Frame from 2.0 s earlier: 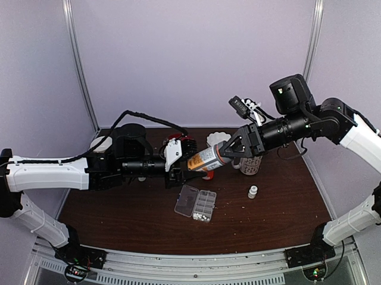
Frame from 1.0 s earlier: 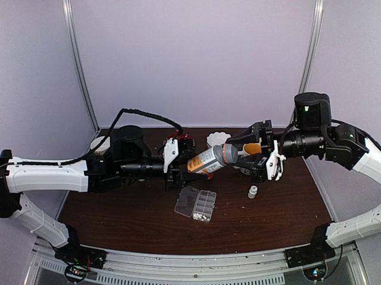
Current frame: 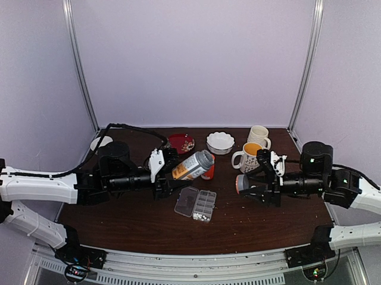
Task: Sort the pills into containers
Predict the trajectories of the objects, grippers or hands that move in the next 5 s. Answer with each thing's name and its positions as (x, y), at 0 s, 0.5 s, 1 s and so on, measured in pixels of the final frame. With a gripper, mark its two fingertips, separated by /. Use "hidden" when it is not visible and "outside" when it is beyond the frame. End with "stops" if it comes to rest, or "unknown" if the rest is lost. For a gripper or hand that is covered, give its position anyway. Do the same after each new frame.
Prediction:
grey pill bottle with orange label: (193, 166) (186, 195) (187, 199) (190, 194) stops
grey bottle cap with orange rim: (242, 184) (233, 195) (229, 198) stops
robot's left gripper: (187, 166)/(191, 181) (179, 195)/(183, 207) (179, 200)/(183, 211) (180, 195)/(185, 205) stops
robot's right gripper: (240, 192)/(243, 178) (229, 201)/(237, 194) (225, 202)/(234, 197) stops

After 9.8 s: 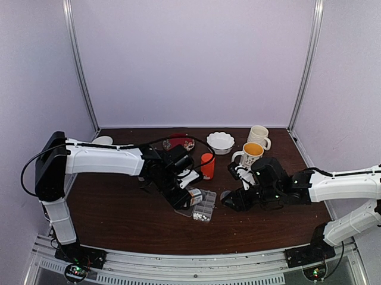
grey pill bottle with orange label: (192, 197) (193, 196) (193, 197) (193, 198) (193, 196) (194, 195) (194, 195) (195, 195) (198, 196) (200, 196) (201, 196)

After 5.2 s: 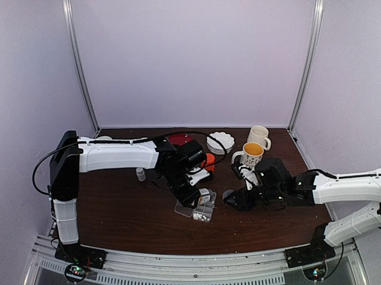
grey pill bottle with orange label: (201, 197) (201, 197) (201, 198) (201, 198) (201, 198) (200, 198) (198, 197) (198, 187) (201, 183) (206, 190) (208, 192)
grey bottle cap with orange rim: (229, 197) (229, 197) (229, 197) (229, 198) (229, 198) (229, 198) (227, 196) (222, 186) (228, 169) (226, 174) (230, 184)
robot's left gripper: (188, 199)/(195, 207) (187, 201)/(194, 208) (187, 201)/(194, 208) (187, 201)/(194, 209) (187, 201)/(194, 209) (188, 200)/(195, 208) (186, 200)/(193, 208) (189, 189)/(193, 199) (199, 187)/(197, 200) (203, 192)/(199, 205) (204, 195)/(200, 207)
robot's right gripper: (225, 201)/(234, 196) (225, 201)/(234, 196) (225, 201)/(234, 196) (225, 201)/(234, 197) (225, 201)/(234, 197) (225, 201)/(234, 197) (225, 201)/(234, 196) (218, 190)/(223, 184) (229, 172)/(227, 160) (230, 184)/(227, 169) (230, 192)/(228, 176)

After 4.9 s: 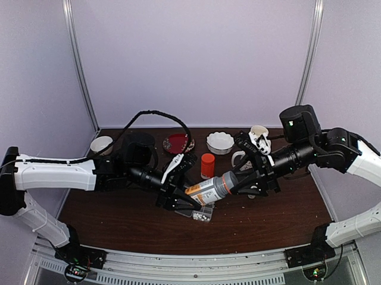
grey pill bottle with orange label: (208, 191) (207, 196) (211, 205) (206, 201) (198, 175) (192, 153) (189, 140) (198, 147) (201, 160) (202, 168) (202, 171)
grey bottle cap with orange rim: (230, 183) (226, 189) (230, 201) (225, 197) (214, 171) (207, 151) (205, 137) (213, 141) (216, 151) (217, 160) (218, 165)
robot's left gripper: (204, 195)/(200, 207) (205, 199)/(200, 210) (209, 212)/(201, 219) (205, 207)/(197, 214) (192, 178)/(191, 192) (186, 135)/(189, 151) (188, 132)/(192, 147) (195, 147)/(198, 163) (200, 167)/(198, 180) (198, 172)/(196, 185) (198, 176)/(195, 188)
robot's right gripper: (232, 191)/(229, 176) (228, 200)/(225, 182) (233, 212)/(226, 192) (226, 209)/(220, 188) (209, 183)/(216, 172) (202, 136)/(211, 144) (201, 135)/(211, 152) (237, 156)/(244, 140) (234, 175)/(235, 144) (222, 174)/(220, 142) (220, 181)/(214, 153)

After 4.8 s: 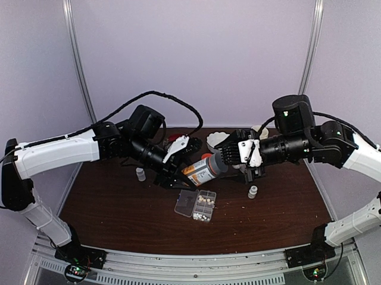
grey pill bottle with orange label: (202, 170) (201, 173) (199, 173) (195, 162) (190, 145) (190, 149) (193, 160) (194, 170) (191, 171) stops
grey bottle cap with orange rim: (218, 164) (218, 168) (215, 167) (211, 157) (207, 142) (208, 145) (211, 155) (213, 163) (208, 164) stops
robot's left gripper: (198, 176)/(196, 188) (198, 178)/(194, 190) (197, 179)/(192, 191) (192, 164)/(191, 178) (185, 141)/(186, 157) (195, 144)/(193, 160) (189, 167)/(185, 180) (191, 177)/(185, 188) (188, 179)/(180, 191) stops
robot's right gripper: (220, 178)/(215, 148) (220, 179)/(215, 158) (217, 179)/(213, 158) (208, 164)/(215, 151) (200, 140)/(211, 142) (208, 144)/(214, 132) (211, 169)/(208, 148) (211, 177)/(208, 154) (205, 179)/(201, 156) (204, 178)/(202, 157) (205, 181)/(204, 161)

